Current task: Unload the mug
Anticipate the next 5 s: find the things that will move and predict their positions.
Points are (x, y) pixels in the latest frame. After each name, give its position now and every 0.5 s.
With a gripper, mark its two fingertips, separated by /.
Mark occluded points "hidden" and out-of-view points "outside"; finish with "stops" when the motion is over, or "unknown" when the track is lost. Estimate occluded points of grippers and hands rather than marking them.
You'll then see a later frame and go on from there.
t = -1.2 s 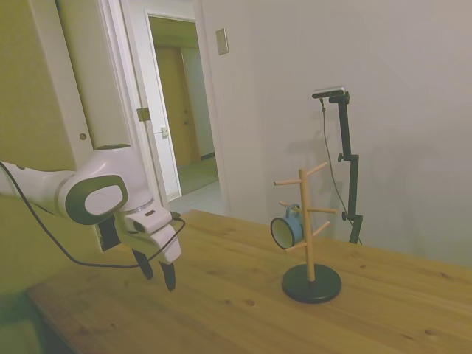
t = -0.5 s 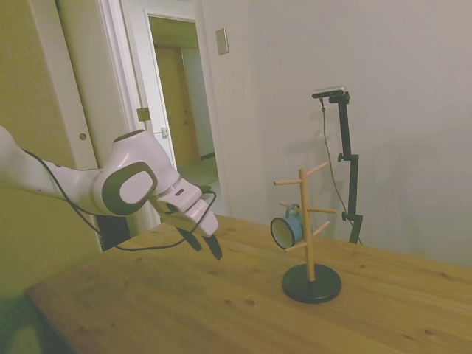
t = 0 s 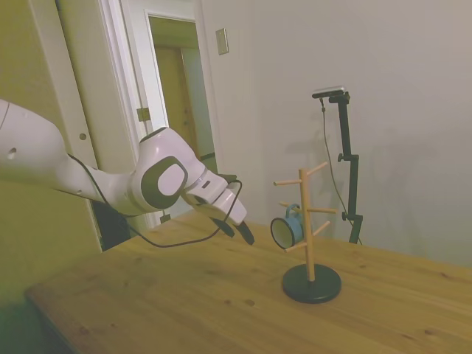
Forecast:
blue enamel mug: (288, 229) (288, 229) (288, 229) (288, 229) (288, 229) (288, 229) (288, 228) (286, 226) (283, 222) (275, 218) (259, 216)
gripper: (253, 240)/(236, 234) (274, 233)/(257, 225) (279, 232)/(264, 225) (287, 233)/(273, 225) (293, 234)/(279, 225) (289, 232)/(281, 227) (283, 229)/(280, 228) (280, 228)/(280, 228) (275, 220)/(275, 220) (268, 213)/(268, 213) (252, 209)/(252, 209)

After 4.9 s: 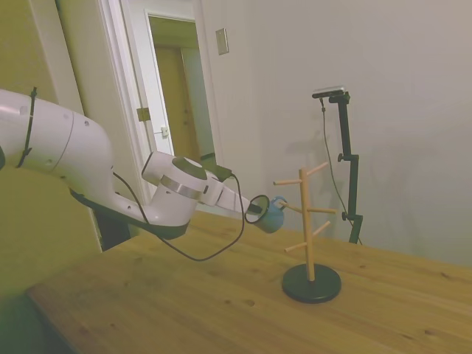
blue enamel mug: (265, 214) (234, 223) (222, 226) (218, 233) (215, 245) (224, 260) (233, 263) (235, 268) stops
gripper: (257, 209)/(257, 209) (228, 219)/(228, 219) (218, 222)/(218, 222) (208, 228)/(208, 228) (201, 243)/(201, 243) (216, 256)/(216, 256) (224, 260)/(224, 260) (226, 264)/(226, 264) (225, 267)/(225, 267) (225, 270)/(222, 269) (235, 257)/(222, 255)

